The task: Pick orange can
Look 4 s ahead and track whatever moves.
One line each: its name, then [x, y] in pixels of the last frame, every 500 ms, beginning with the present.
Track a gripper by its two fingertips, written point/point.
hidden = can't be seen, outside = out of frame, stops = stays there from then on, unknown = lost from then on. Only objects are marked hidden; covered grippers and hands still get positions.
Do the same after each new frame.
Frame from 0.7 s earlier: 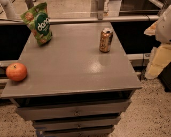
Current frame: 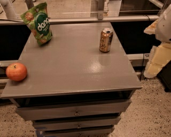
orange can: [106, 40] [106, 40] [106, 40] [106, 40] [106, 40] [104, 40] [101, 40] [100, 38] [103, 29]
robot gripper: [146, 76]/[145, 32] [136, 70]/[139, 32] [125, 64]/[133, 32] [114, 58]/[126, 32] [105, 53]/[119, 33] [96, 51]/[107, 35] [94, 47]/[101, 37] [95, 42]/[99, 35] [96, 35]/[102, 27]

